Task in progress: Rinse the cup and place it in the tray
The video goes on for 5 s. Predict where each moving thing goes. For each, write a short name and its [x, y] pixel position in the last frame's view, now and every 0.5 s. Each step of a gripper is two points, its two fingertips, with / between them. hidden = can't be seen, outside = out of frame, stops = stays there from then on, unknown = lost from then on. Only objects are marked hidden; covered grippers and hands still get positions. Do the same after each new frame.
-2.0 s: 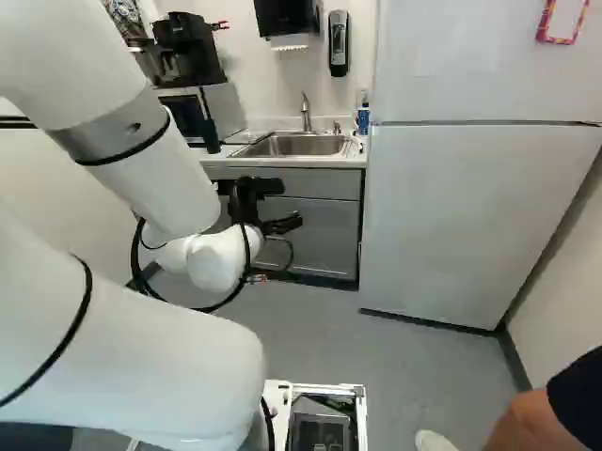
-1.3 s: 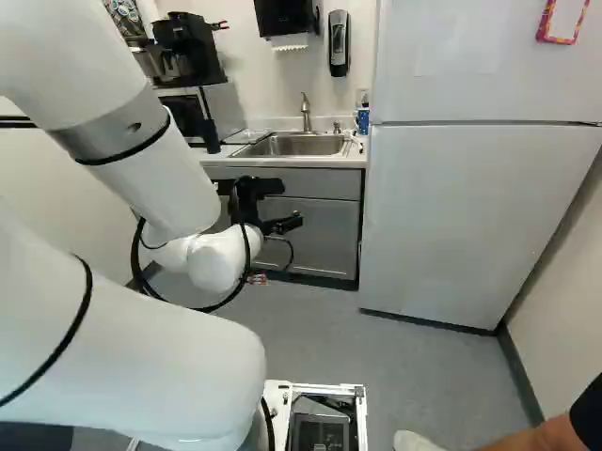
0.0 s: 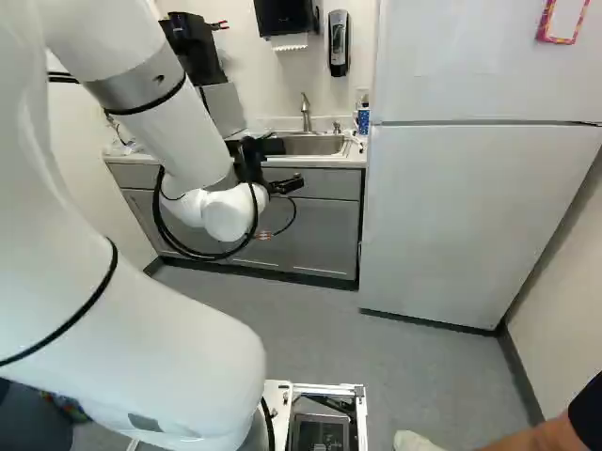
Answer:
black robot gripper: [301, 179]/[234, 179] [299, 167]/[231, 167] [296, 155]/[229, 156] [294, 144]/[226, 145] [294, 133]/[225, 133] [294, 123]/[224, 124] [293, 115]/[223, 116] [293, 107]/[222, 108] [293, 99]/[221, 100] [293, 94]/[221, 95] [293, 90]/[221, 91]

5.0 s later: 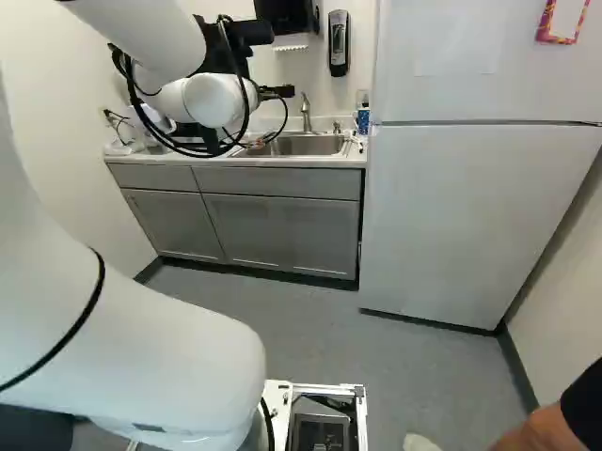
dark blue tumbler cup: [211, 136] [211, 136] [210, 138] [204, 140] [198, 142] [191, 145] [185, 149] [176, 152] [163, 156] [164, 160] [162, 164]

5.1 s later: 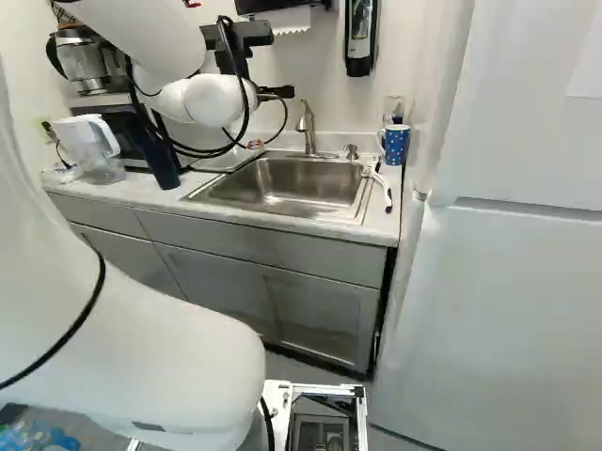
black robot gripper: [293, 91]/[221, 91] [293, 91]/[221, 91] [294, 92]/[225, 92] [298, 94]/[235, 94] [301, 98]/[242, 97] [303, 101]/[247, 101] [305, 105]/[253, 104] [307, 106]/[257, 105] [308, 103]/[259, 102] [307, 99]/[259, 99] [307, 96]/[258, 96]

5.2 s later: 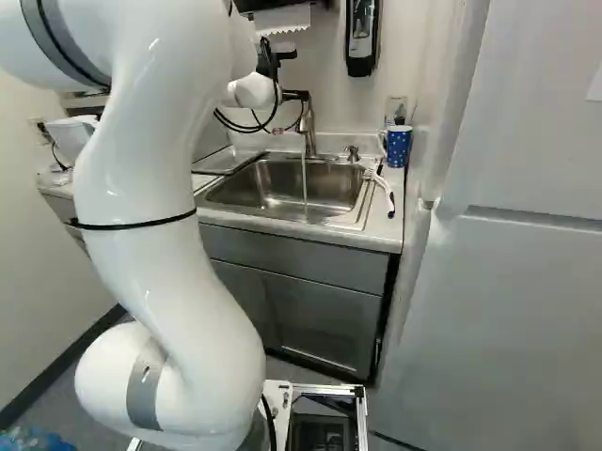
black robot gripper: [307, 95]/[258, 95] [305, 96]/[253, 96] [304, 98]/[248, 97] [304, 100]/[243, 99] [307, 109]/[241, 107] [311, 134]/[244, 130] [308, 160]/[242, 155] [305, 169]/[240, 163] [295, 170]/[232, 166] [280, 170]/[218, 168] [264, 168]/[204, 168]

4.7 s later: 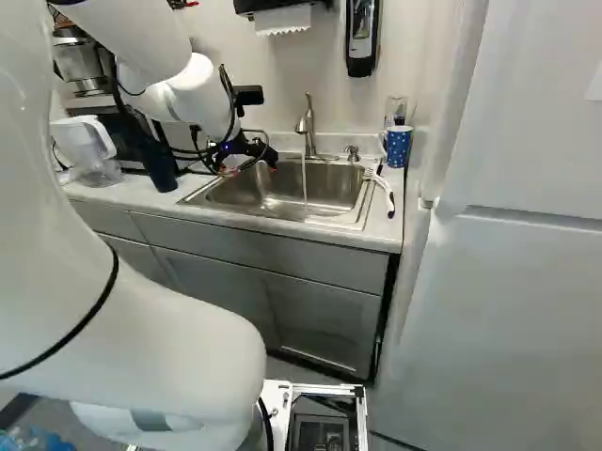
black robot gripper: [274, 170]/[213, 169] [258, 168]/[198, 169] [243, 168]/[185, 170] [228, 169]/[171, 173] [212, 169]/[156, 175] [196, 170]/[141, 178] [184, 170]/[129, 179] [183, 166]/[128, 176] [181, 162]/[125, 171] [181, 158]/[124, 166] [181, 156]/[124, 163]

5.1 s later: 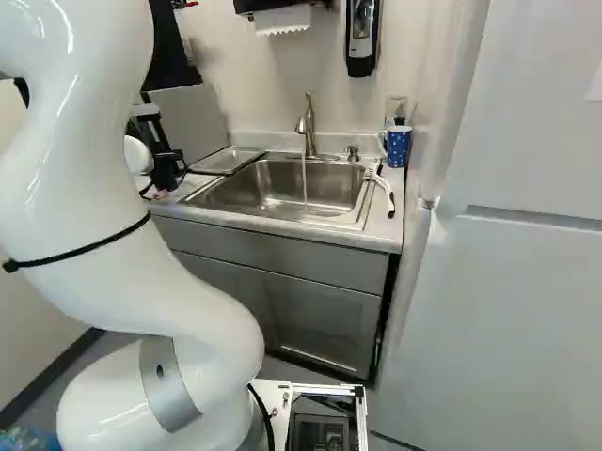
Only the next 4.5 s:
dark blue tumbler cup: [159, 167] [159, 167] [159, 167] [160, 167] [160, 167] [166, 165] [179, 159] [192, 154] [205, 154] [215, 154]
black robot gripper: [181, 156]/[124, 163] [182, 156]/[127, 163] [184, 157]/[129, 163] [181, 159]/[135, 164] [178, 161]/[141, 165] [181, 160]/[150, 164] [194, 154]/[163, 157] [208, 148]/[177, 151] [222, 147]/[190, 150] [233, 147]/[201, 149]

